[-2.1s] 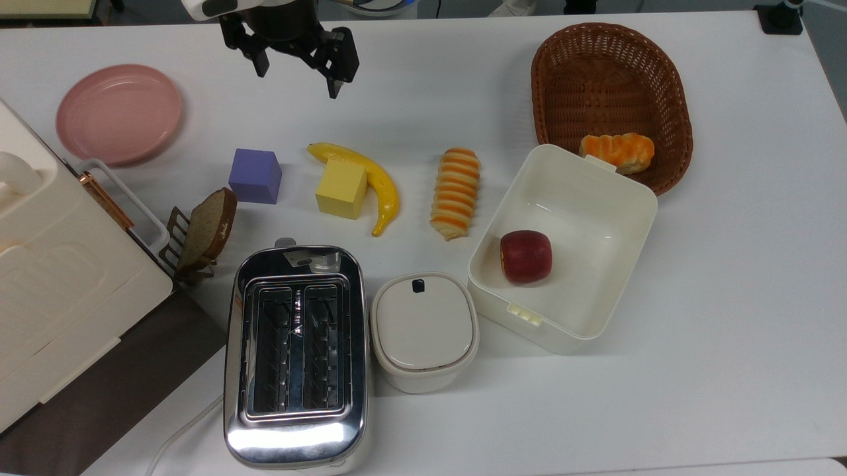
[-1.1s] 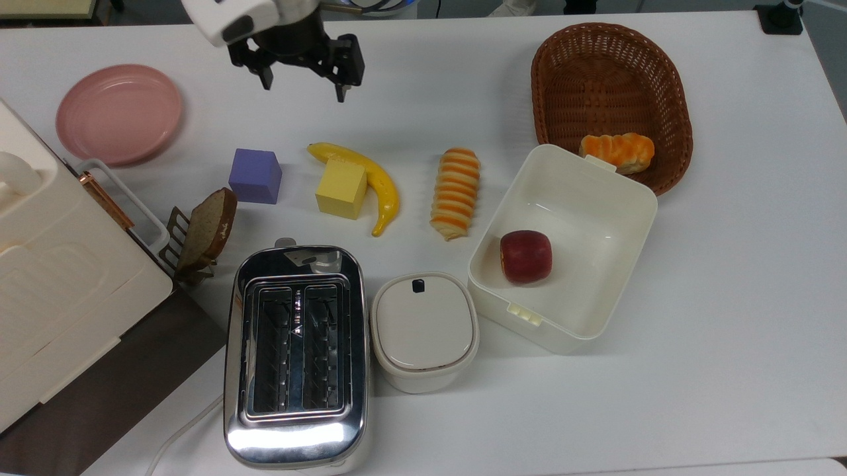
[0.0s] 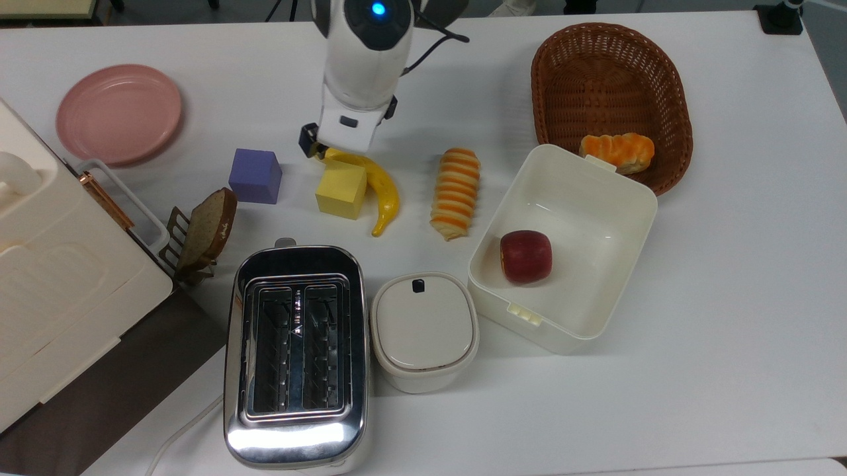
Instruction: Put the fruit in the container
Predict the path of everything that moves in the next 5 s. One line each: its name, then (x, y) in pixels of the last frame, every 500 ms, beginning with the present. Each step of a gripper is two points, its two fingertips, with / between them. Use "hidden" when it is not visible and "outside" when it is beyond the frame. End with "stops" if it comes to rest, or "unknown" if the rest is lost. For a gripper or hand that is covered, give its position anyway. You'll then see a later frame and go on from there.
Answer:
yellow banana: (369, 177) (369, 177) (369, 177) (369, 177) (359, 185) (366, 184) (406, 165) (461, 139) (454, 187) (421, 188) (402, 189)
yellow cube: (341, 189) (341, 189) (341, 189) (336, 196) (326, 206) (323, 203) stops
gripper: (320, 152)/(365, 130) (322, 157)/(365, 133) (345, 153)/(380, 128) (348, 163)/(380, 139) (320, 184)/(351, 171) (347, 178)/(363, 172) (383, 148)/(401, 143) (444, 118)/(468, 113) (510, 159)/(541, 161) (537, 178)/(582, 186) (501, 159)/(551, 169)

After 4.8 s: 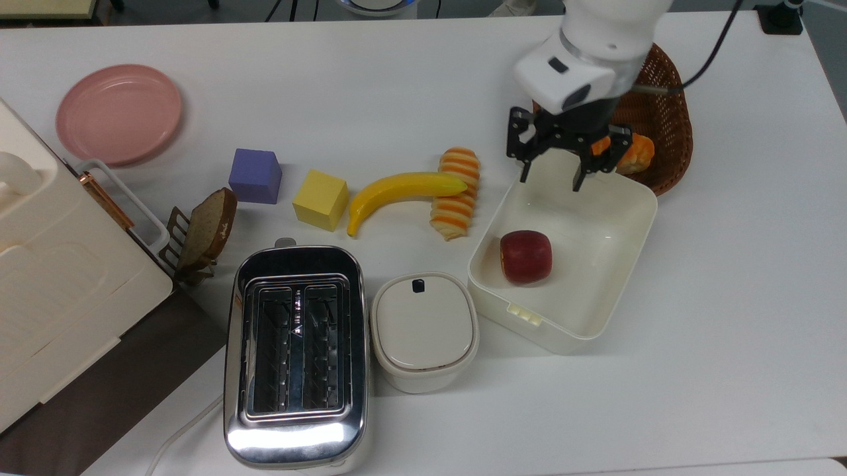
yellow banana: (402, 189) (402, 189) (402, 189) (402, 189) (399, 189) (398, 182) (404, 156) (434, 126) (499, 140) (537, 194) (551, 241)
gripper: (526, 177)/(575, 186) (406, 115)/(461, 129) (359, 140)/(410, 114) (383, 173)/(421, 140) (387, 193)/(415, 166) (403, 188)/(418, 173) (402, 154)/(416, 141) (440, 125)/(458, 115) (515, 138)/(539, 135) (547, 189)/(573, 192) (534, 187)/(604, 199)

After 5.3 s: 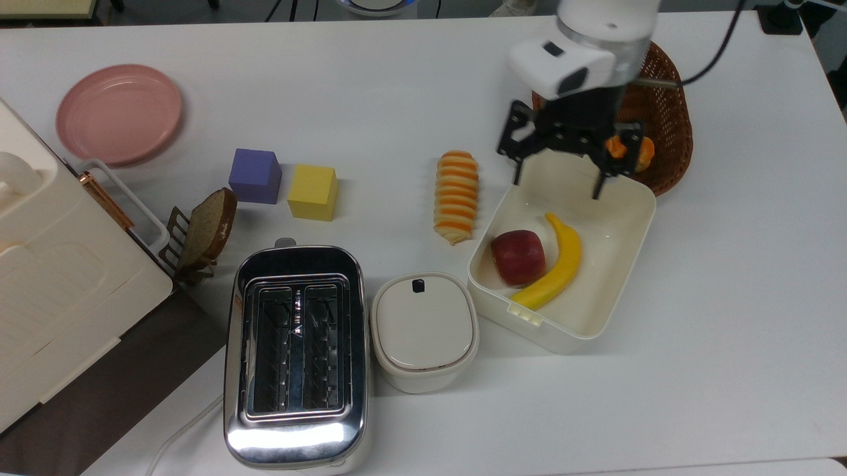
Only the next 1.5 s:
gripper: (520, 181)/(592, 194) (425, 99)/(495, 121) (309, 71)/(378, 90) (256, 70)/(326, 87)

